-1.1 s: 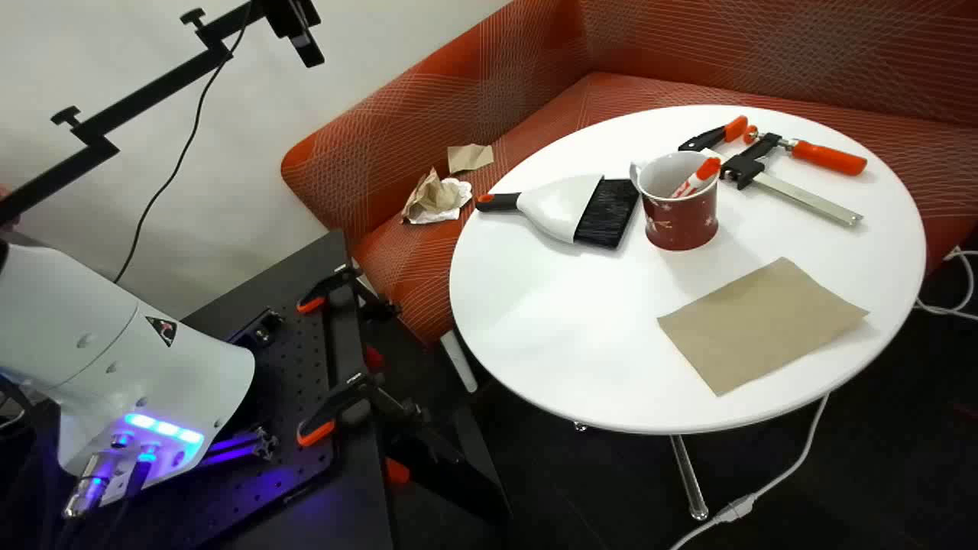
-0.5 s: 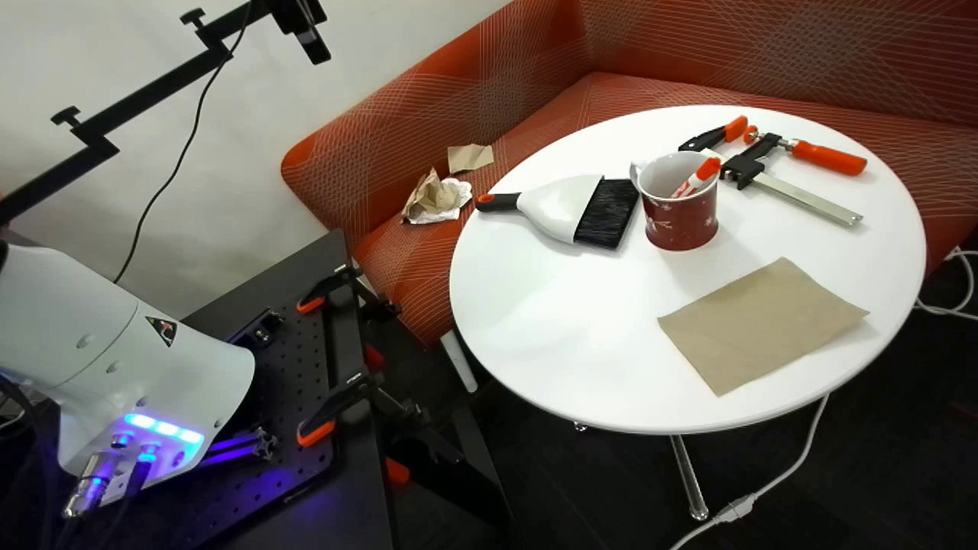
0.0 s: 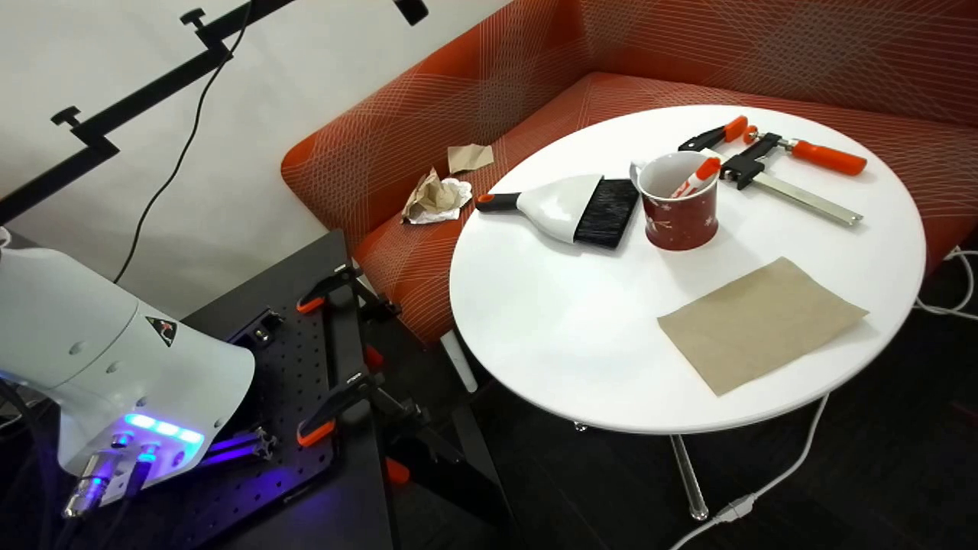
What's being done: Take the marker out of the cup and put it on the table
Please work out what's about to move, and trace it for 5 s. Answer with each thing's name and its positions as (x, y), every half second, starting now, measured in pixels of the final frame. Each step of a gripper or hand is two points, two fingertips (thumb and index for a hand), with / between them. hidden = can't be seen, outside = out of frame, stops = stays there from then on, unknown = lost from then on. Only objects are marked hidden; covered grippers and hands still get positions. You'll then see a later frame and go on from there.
gripper: (421, 15)/outside (536, 44)/(531, 13) (596, 82)/(588, 47) (596, 80)/(588, 45) (608, 118)/(603, 80) (642, 150)/(636, 107) (662, 164)/(658, 140) (669, 170)/(665, 149) (683, 181)/(679, 161) (692, 191)/(689, 176) (695, 173)/(693, 165)

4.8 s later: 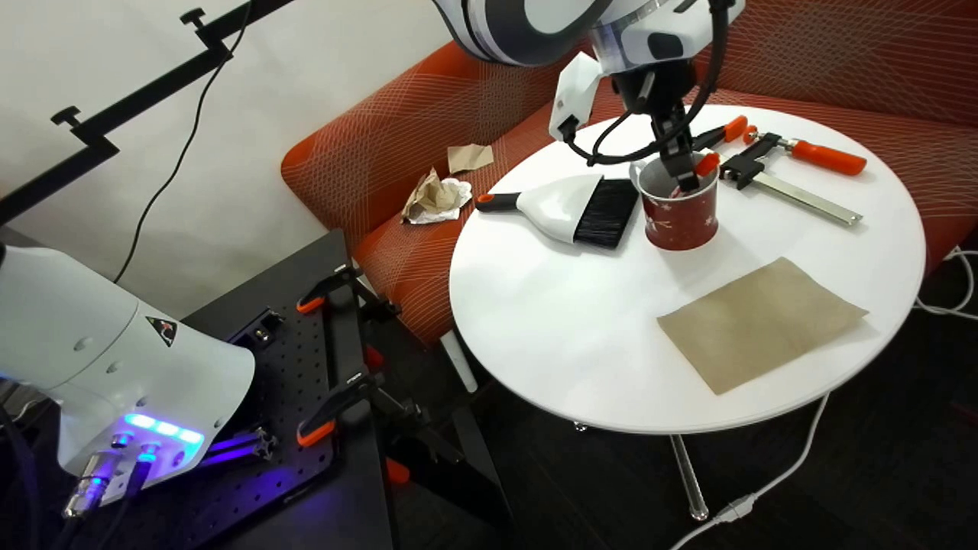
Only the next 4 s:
white marker with red cap: (685, 186) (658, 150) (631, 113) (605, 82) (588, 113) (581, 135) (584, 146) (590, 153) (594, 157)
human hand with wristwatch: outside outside outside (28, 243)/(48, 248) (99, 274)/(117, 283) (131, 297)/(148, 304) stops
gripper: (692, 186)/(690, 177) (698, 131)/(695, 123) (659, 58)/(655, 53) (610, 73)/(605, 69) (593, 104)/(586, 101) (586, 135)/(578, 133) (590, 139)/(582, 136) (598, 139)/(584, 135) (612, 134)/(577, 124)

